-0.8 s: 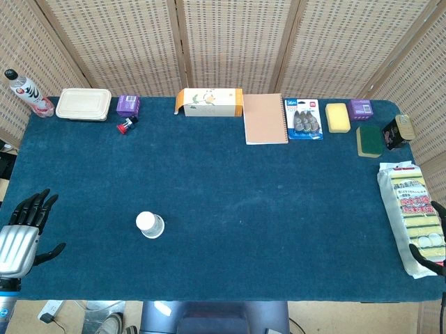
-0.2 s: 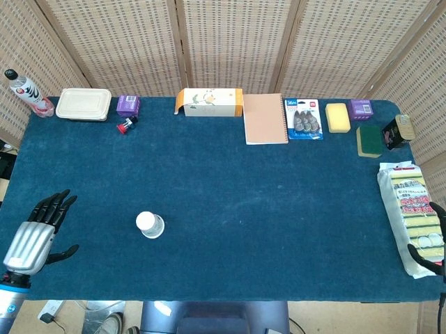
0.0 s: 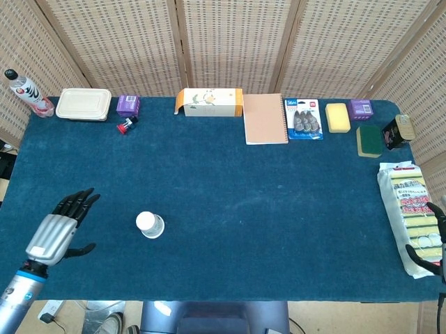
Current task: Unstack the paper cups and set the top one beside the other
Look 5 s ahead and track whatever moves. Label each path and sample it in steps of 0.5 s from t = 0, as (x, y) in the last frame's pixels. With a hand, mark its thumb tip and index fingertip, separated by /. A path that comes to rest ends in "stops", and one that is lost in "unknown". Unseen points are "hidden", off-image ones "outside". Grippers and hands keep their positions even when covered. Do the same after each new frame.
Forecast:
white paper cup: (150, 224) (150, 224) (150, 224) (150, 224) (149, 223) (150, 222) (147, 215) (127, 212) (122, 216) (135, 216) (139, 217)
white paper cup: (151, 225) (151, 225) (151, 225) (151, 225) (151, 225) (152, 223) (158, 222) (159, 223) (160, 223) (161, 223) (164, 223)
left robot hand: (94, 245)/(99, 196) (117, 238)/(127, 197) (133, 236)/(145, 201) (140, 236)/(150, 207) (141, 234)/(149, 208) (141, 231)/(149, 207) (137, 225)/(143, 201) (116, 223)/(122, 198) (111, 225)/(116, 202) (127, 226)/(132, 203) (131, 227)/(137, 204)
right robot hand: (407, 246)/(427, 203) (410, 245)/(433, 203) (412, 245)/(435, 202) (413, 245)/(436, 202) (413, 245)/(437, 202) (413, 244)/(437, 202) (413, 245)/(436, 202) (410, 245)/(431, 203) (408, 245)/(429, 203) (408, 245)/(430, 202) (410, 245)/(432, 202)

